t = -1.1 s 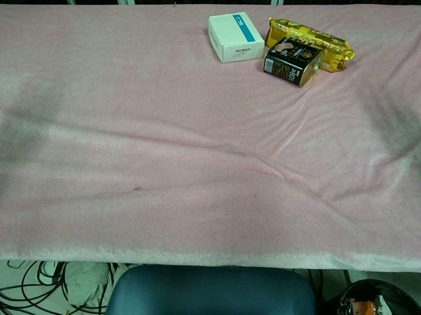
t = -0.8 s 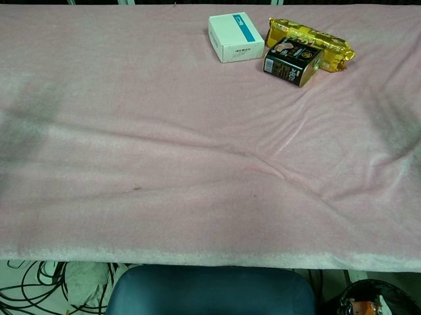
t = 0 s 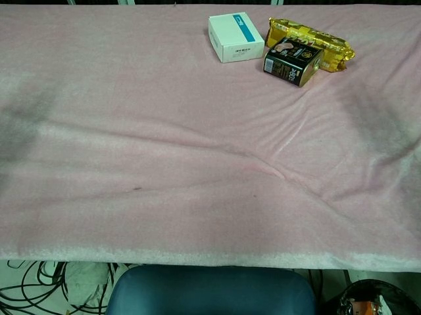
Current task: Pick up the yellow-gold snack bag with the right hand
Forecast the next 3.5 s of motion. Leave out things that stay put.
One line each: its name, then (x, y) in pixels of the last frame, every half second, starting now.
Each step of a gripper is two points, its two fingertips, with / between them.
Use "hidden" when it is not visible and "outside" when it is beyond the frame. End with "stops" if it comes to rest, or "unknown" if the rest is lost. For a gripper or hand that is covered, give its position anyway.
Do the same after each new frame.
yellow-gold snack bag: (310, 44) (310, 44) (310, 44) (310, 44) (311, 44) (313, 38) (315, 12) (339, 8)
black robot gripper: outside (346, 26)/(376, 2) (331, 31)/(365, 6) (319, 42)/(353, 22) (318, 50)/(348, 37) (318, 45)/(346, 34) (315, 15)/(339, 6) (333, 3)/(357, 0)

